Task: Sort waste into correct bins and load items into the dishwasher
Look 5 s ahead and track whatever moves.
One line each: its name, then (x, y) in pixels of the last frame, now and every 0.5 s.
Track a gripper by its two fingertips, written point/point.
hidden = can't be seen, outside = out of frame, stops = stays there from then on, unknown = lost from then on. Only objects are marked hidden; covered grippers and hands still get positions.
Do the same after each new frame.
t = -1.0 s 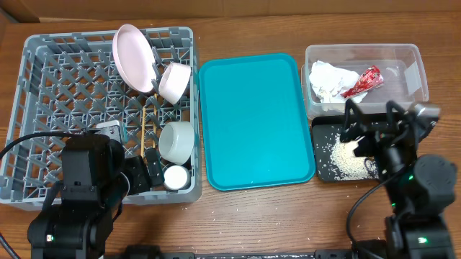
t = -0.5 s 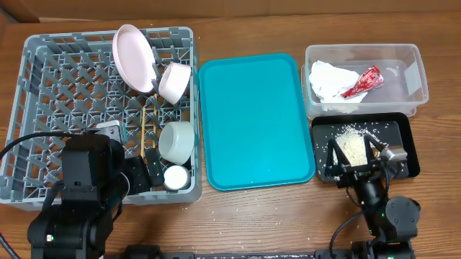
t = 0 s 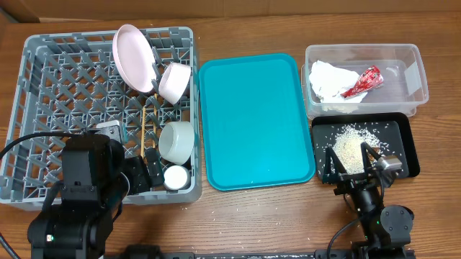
robot's left gripper: (114, 165)/(157, 155) (114, 165)/(157, 155) (114, 165)/(157, 155) (104, 159)/(147, 148) (116, 165)/(153, 155) (121, 160)/(157, 152) (122, 156)/(158, 149) stops

